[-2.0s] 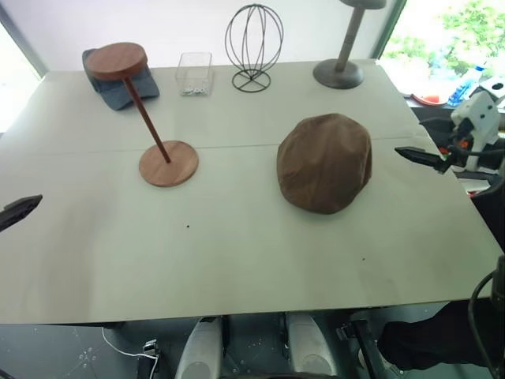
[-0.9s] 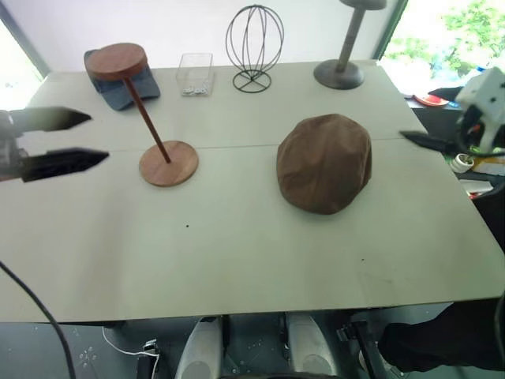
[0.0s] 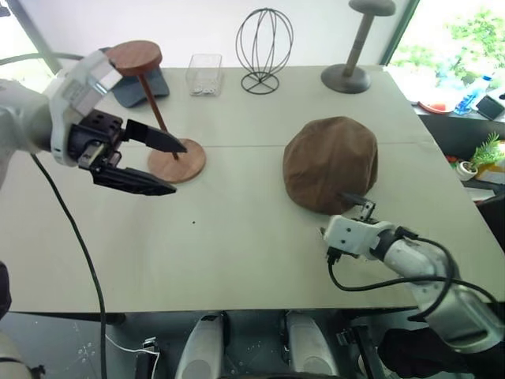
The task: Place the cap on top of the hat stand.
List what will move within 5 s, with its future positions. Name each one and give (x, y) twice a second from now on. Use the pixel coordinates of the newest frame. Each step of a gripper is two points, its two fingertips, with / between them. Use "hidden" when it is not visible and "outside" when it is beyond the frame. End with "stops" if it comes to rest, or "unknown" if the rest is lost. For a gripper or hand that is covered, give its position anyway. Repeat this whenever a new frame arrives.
brown flat cap: (326, 164) (329, 164) (333, 163) (281, 104) (214, 30) (85, 3) (89, 39) (91, 34) (103, 55) (114, 76) (125, 94)
left gripper: (187, 151)/(177, 190) (188, 142)/(178, 183) (186, 133)/(178, 175) outside outside outside outside outside outside outside (63, 81)/(97, 118)
right gripper: (340, 193)/(320, 228) (329, 171)/(315, 204) (320, 178)/(318, 187) outside outside outside (100, 39)/(102, 46) (101, 21)/(103, 28) (130, 56)/(132, 76) (159, 91)/(161, 123) (208, 110)/(208, 167)

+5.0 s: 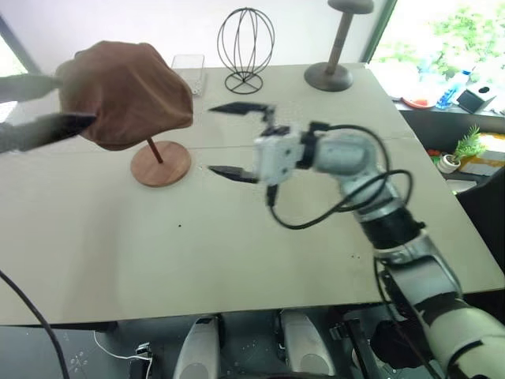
brown flat cap: (125, 94) (127, 93) (130, 91) (128, 89) (121, 86) (113, 83) (126, 94) (118, 93) (123, 100) (131, 102) (135, 101)
left gripper: (63, 81)/(97, 118) (88, 93)/(113, 123) (113, 104)/(129, 129) (122, 114)/(126, 124) (100, 111)/(103, 122) (78, 107)/(80, 119) (91, 127)/(91, 140) (76, 123)/(88, 149) (48, 109)/(83, 154) (24, 110)/(72, 157) outside
right gripper: (208, 110)/(208, 167) (252, 85)/(253, 128) (296, 60)/(298, 89) (315, 50)/(317, 73) (312, 57)/(316, 82) (310, 64)/(316, 92) (308, 69)/(316, 99) (307, 69)/(313, 97) (306, 67)/(311, 94) (302, 68)/(306, 92) (308, 68)/(311, 93)

